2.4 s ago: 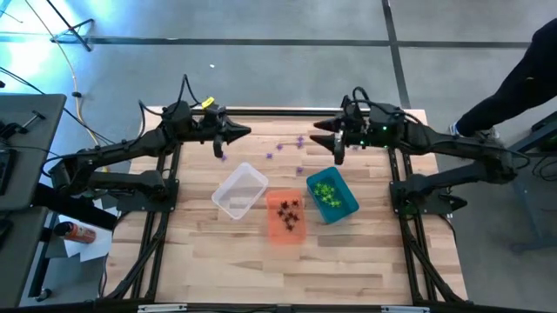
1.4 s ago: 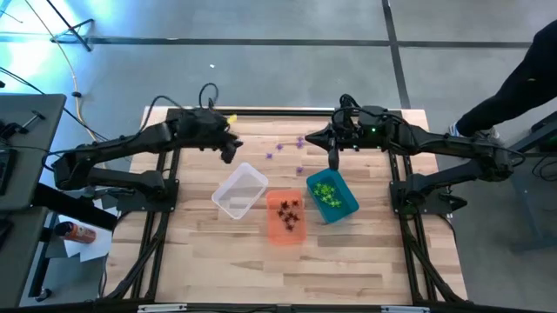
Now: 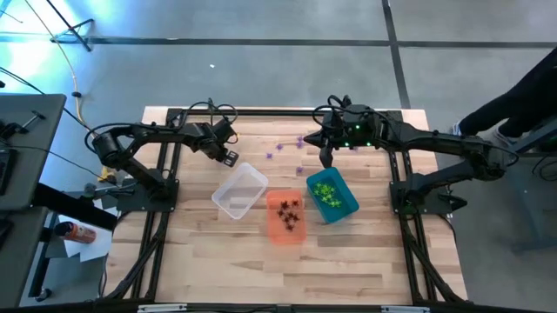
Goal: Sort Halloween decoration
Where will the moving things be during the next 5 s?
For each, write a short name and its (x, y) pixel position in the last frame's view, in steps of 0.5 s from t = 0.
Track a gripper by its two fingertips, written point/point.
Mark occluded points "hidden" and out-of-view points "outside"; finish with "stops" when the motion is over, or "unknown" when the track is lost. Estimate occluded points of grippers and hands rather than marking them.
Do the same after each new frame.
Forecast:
purple toy spider: hidden hidden hidden hidden hidden hidden hidden (258, 146) hidden hidden (245, 197)
robot's left gripper: (221, 159)/(222, 159) (223, 141)/(223, 141) (223, 152)/(227, 154) (227, 156)/(232, 162) (228, 161)/(230, 164) (230, 145)/(230, 145) (251, 144)/(251, 144) (255, 146)/(255, 146) (240, 186)/(240, 186) (246, 193)/(246, 194) (247, 174)/(252, 181)
robot's right gripper: (304, 139)/(304, 139) (305, 138)/(305, 138) (305, 135)/(305, 135) (305, 135)/(305, 135) (305, 135)/(305, 135) (306, 135)/(306, 135) (300, 137)/(300, 137) (298, 143)/(298, 143) (303, 147)/(303, 147) (313, 144)/(313, 144) (335, 148)/(335, 148)

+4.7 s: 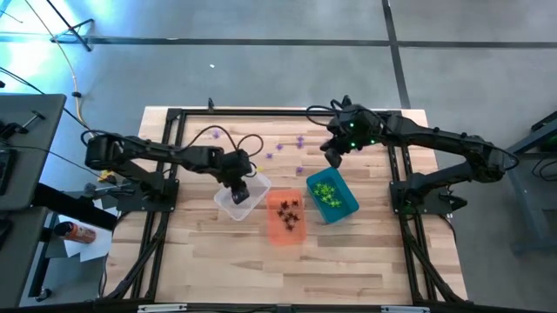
purple toy spider: (355, 148) (355, 148) (355, 148) hidden hidden hidden (308, 138) (284, 160) (264, 175) (244, 190) (243, 190)
robot's left gripper: (245, 188)/(247, 192) (248, 151)/(253, 158) (244, 136)/(250, 142) (244, 136)/(250, 143) (242, 132)/(247, 140) (243, 105)/(247, 114) (250, 111)/(252, 120) (246, 98)/(247, 107) (246, 98)/(247, 107) (246, 98)/(247, 107) (239, 92)/(240, 102)
robot's right gripper: (321, 148)/(321, 148) (344, 142)/(344, 142) (353, 143)/(362, 143) (353, 148)/(360, 148) (352, 143)/(353, 143) (327, 126)/(327, 126) (319, 128)/(319, 128) (274, 162)/(274, 161) (250, 183)/(250, 182) (250, 188)/(250, 179) (285, 165)/(285, 155)

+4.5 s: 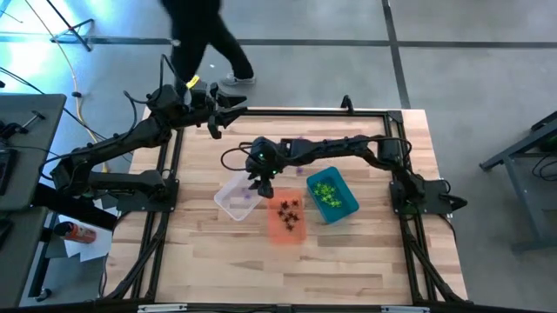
purple toy spider: hidden hidden hidden (364, 143) hidden hidden hidden (302, 133) hidden hidden hidden
robot's left gripper: (246, 98)/(247, 107) (239, 92)/(240, 102) (238, 87)/(240, 96) (237, 86)/(239, 95) (237, 86)/(240, 95) (238, 86)/(240, 96) (238, 86)/(240, 96) (244, 104)/(244, 114) (242, 95)/(244, 103) (242, 96)/(242, 105) (243, 100)/(242, 111)
robot's right gripper: (250, 188)/(250, 179) (285, 165)/(285, 155) (340, 140)/(350, 137) (355, 141)/(366, 142) (359, 147)/(366, 147) (359, 147)/(359, 147) (316, 129)/(316, 129) (304, 133)/(304, 133) (289, 166)/(289, 166) (259, 176)/(259, 175) (248, 187)/(250, 183)

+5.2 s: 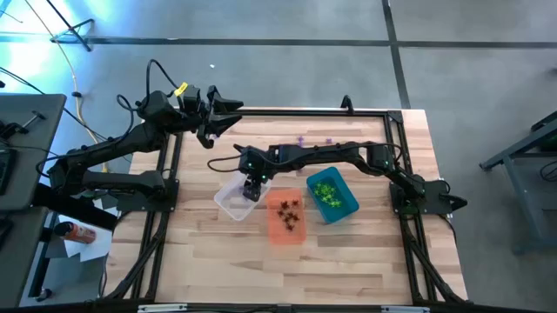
purple toy spider: (329, 142) hidden hidden hidden hidden hidden (310, 124) (297, 134) (291, 142) (267, 168) (249, 186)
robot's left gripper: (243, 104)/(242, 115) (233, 105)/(232, 117) (246, 117)/(245, 126) (260, 110)/(260, 114) (262, 106)/(261, 112) (259, 105)/(258, 111) (245, 91)/(243, 97) (263, 129)/(262, 141) (263, 127)/(263, 138) (253, 97)/(256, 109) (254, 98)/(256, 109)
robot's right gripper: (245, 188)/(249, 178) (270, 177)/(272, 165) (322, 152)/(332, 146) (329, 135)/(339, 135) (325, 140)/(335, 140) (331, 144)/(331, 144) (318, 124)/(318, 124) (296, 129)/(296, 129) (295, 133)/(295, 133) (266, 174)/(266, 174) (249, 181)/(249, 181)

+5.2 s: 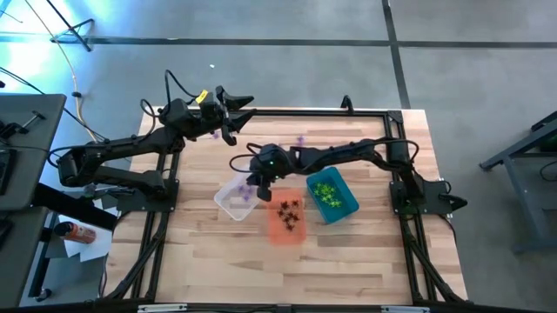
purple toy spider: (248, 185) (254, 194) stops
purple toy spider: hidden (299, 170) (299, 170) hidden hidden hidden hidden (313, 143) hidden hidden hidden
robot's left gripper: (254, 98)/(256, 109) (254, 98)/(256, 109) (252, 95)/(255, 106) (252, 95)/(256, 105) (254, 98)/(257, 108) (254, 99)/(257, 109) (254, 99)/(257, 109) (249, 100)/(252, 109) (268, 135)/(267, 146) (269, 140)/(268, 150) (264, 116)/(265, 126)
robot's right gripper: (248, 182)/(248, 180) (262, 179)/(262, 169) (305, 160)/(309, 153) (298, 170)/(305, 164) (300, 171)/(307, 166) (301, 165)/(309, 158) (307, 157)/(308, 156) (314, 152)/(314, 151) (310, 144)/(310, 144) (307, 145)/(307, 145) (285, 179)/(285, 179)

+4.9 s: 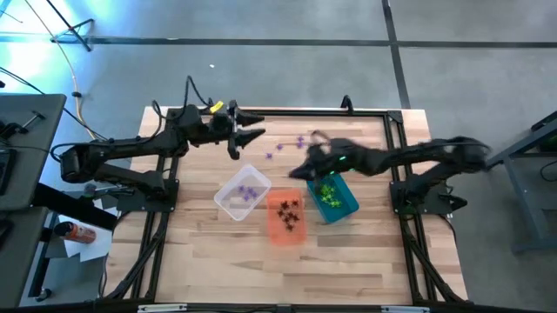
purple toy spider: hidden (245, 197) (242, 209) stops
robot's left gripper: (265, 120)/(265, 131) (263, 113)/(263, 123) (260, 108)/(260, 119) (253, 100)/(254, 111) (260, 113)/(261, 123) (234, 128)/(241, 131) (210, 135)/(216, 136) (212, 135)/(218, 137) (219, 135)/(219, 135) (217, 133)/(218, 134) (219, 137)/(226, 140)
robot's right gripper: (290, 174)/(290, 174) (248, 194)/(248, 194) (248, 196)/(247, 185) (288, 164)/(288, 153) (312, 130)/(315, 121) (309, 127)/(314, 119) (309, 128)/(313, 121) (309, 130)/(313, 123) stops

